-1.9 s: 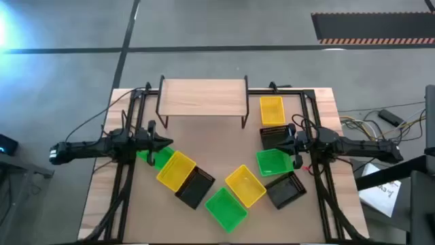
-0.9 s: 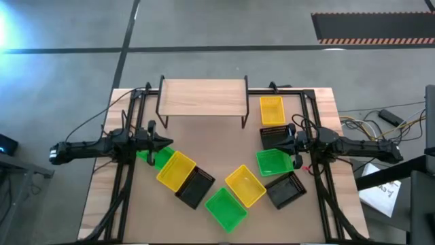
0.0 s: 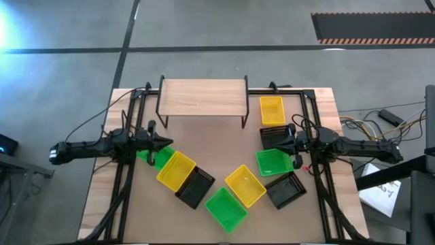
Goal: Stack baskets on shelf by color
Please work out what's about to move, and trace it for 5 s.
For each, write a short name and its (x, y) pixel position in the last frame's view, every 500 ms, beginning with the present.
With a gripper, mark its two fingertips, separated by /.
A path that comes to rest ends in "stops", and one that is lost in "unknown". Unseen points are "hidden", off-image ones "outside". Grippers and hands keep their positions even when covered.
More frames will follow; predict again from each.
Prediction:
yellow plastic basket: (245, 186) (245, 186) (245, 186) (245, 186) (245, 186) (247, 181) (240, 158) (222, 104) (231, 96) (235, 93) (235, 93)
robot's right gripper: (272, 148)/(272, 148) (273, 145)/(273, 145) (268, 142)/(268, 141) (259, 154)/(259, 146) (257, 199)/(254, 191) (254, 203)/(252, 199) (239, 182)/(239, 182) (220, 112)/(220, 112) (231, 106)/(231, 105) (234, 117)/(235, 111) (239, 195)/(239, 190)

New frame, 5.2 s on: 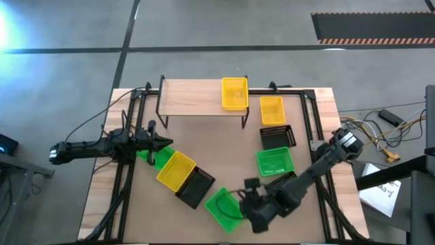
green plastic basket: (226, 210) (223, 208) (222, 208) (224, 208) (222, 179) (210, 103) (209, 89) stops
robot's left gripper: (174, 142)/(174, 142) (174, 142)/(174, 142) (174, 142)/(174, 142) (174, 142)/(174, 142) (174, 142)/(174, 142) (173, 141)/(173, 141) (173, 141)/(173, 141) (174, 141)/(174, 141) (172, 145)/(172, 145) (179, 168)/(179, 168) (164, 185)/(164, 186)
robot's right gripper: (243, 211)/(242, 204) (242, 228)/(239, 222) (234, 230)/(231, 225) (233, 218)/(232, 217) (220, 204)/(220, 204) (205, 109)/(205, 109) (212, 104)/(212, 104) (213, 105)/(214, 100) (213, 153)/(213, 150) (228, 207)/(228, 206) (228, 207)/(228, 207)

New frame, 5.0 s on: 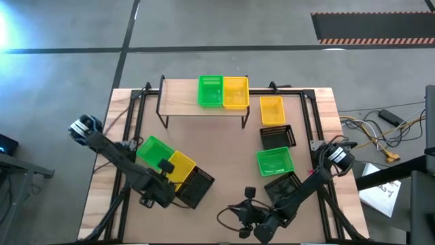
black plastic basket: (195, 187) (195, 187) (195, 187) (194, 173) (185, 128) (178, 91) (181, 89) stops
robot's left gripper: (164, 185)/(164, 186) (180, 202)/(175, 210) (191, 201)/(188, 205) (196, 206)/(196, 206) (187, 135)/(187, 135) (181, 98)/(181, 98) (187, 100)/(187, 101) (189, 99)/(189, 105) (206, 92)/(207, 98) (207, 95)/(209, 100) (207, 97)/(208, 103)

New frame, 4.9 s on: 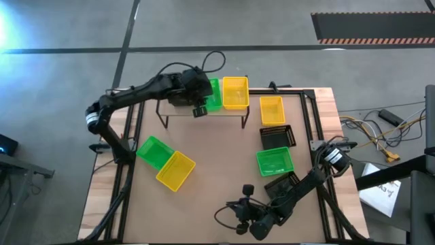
robot's left gripper: (205, 92)/(207, 97) (208, 106)/(208, 112) (206, 97)/(206, 103) (199, 107)/(200, 113) (173, 164)/(173, 170) (180, 189)/(180, 195) (199, 199)/(199, 207) (201, 195)/(201, 202) (173, 187)/(174, 194) (174, 199)/(174, 205) (178, 205)/(179, 211)
robot's right gripper: (227, 203)/(227, 203) (227, 203)/(227, 203) (227, 203)/(227, 203) (227, 203)/(227, 203) (229, 203)/(229, 202) (247, 212)/(247, 212) (274, 206)/(275, 204) (267, 184)/(271, 179) (252, 154)/(257, 147) (263, 130)/(269, 124) (273, 124)/(274, 119)

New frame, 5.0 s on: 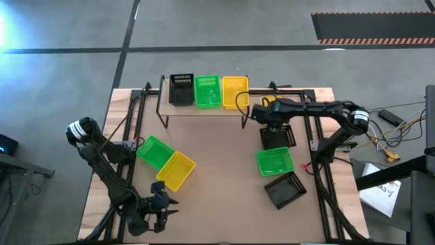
yellow plastic basket: (273, 110) (273, 111) (279, 98) (246, 91) (231, 84) (237, 86) (235, 90) stops
green plastic basket: (156, 153) (156, 153) (156, 153) (156, 153) (156, 153) (156, 153) (156, 153) (156, 153) (156, 153) (156, 153) (164, 156)
yellow plastic basket: (176, 171) (176, 171) (176, 171) (176, 171) (176, 171) (176, 171) (176, 171) (176, 171) (176, 171) (176, 171) (184, 176)
robot's left gripper: (178, 205)/(179, 211) (179, 205)/(179, 211) (179, 204)/(179, 210) (181, 201)/(182, 207) (182, 201)/(182, 208) (182, 201)/(182, 208) (183, 202)/(183, 208) (166, 186)/(166, 193) (153, 162)/(153, 167) (162, 142)/(165, 147) (186, 151)/(187, 155)
robot's right gripper: (273, 124)/(274, 119) (268, 123)/(268, 121) (270, 109)/(270, 109) (241, 104)/(241, 104) (230, 98)/(230, 98) (234, 100)/(235, 99) (236, 100)/(238, 93) (228, 165)/(228, 161) (228, 211)/(228, 209) stops

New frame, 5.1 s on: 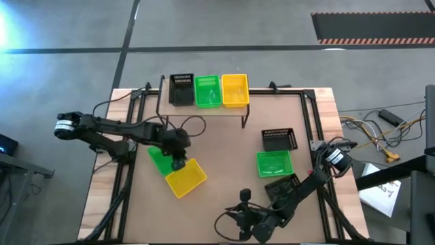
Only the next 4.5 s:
robot's left gripper: (186, 153)/(187, 158) (162, 168)/(163, 174) (166, 169)/(166, 174) (171, 167)/(171, 173) (174, 160)/(175, 165) (178, 158)/(180, 163) (176, 158)/(179, 163) (179, 157)/(182, 161) (178, 159)/(180, 164) (177, 172)/(177, 172)

